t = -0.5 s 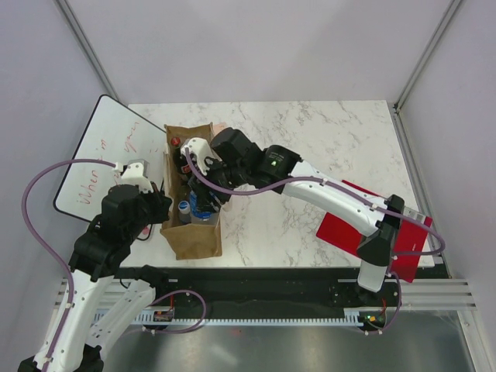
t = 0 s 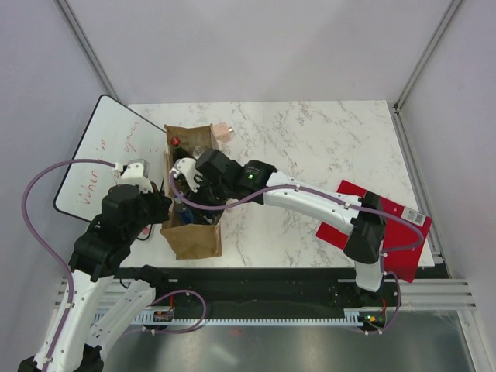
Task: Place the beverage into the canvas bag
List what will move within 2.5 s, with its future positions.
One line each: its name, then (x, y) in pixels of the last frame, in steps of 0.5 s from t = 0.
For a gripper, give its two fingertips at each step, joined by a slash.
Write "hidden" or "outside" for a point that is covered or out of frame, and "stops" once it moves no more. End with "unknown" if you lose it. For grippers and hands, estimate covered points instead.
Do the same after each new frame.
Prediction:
robot's left gripper: (170, 199)/(170, 199) (170, 199)/(170, 199) (169, 199)/(171, 199) (150, 188)/(175, 186) (166, 177)/(190, 183) (175, 175)/(198, 180)
robot's right gripper: (196, 221)/(204, 206) (197, 231)/(204, 216) (192, 226)/(206, 202) (195, 194)/(219, 172) (267, 156)/(300, 153) (293, 154)/(329, 156)

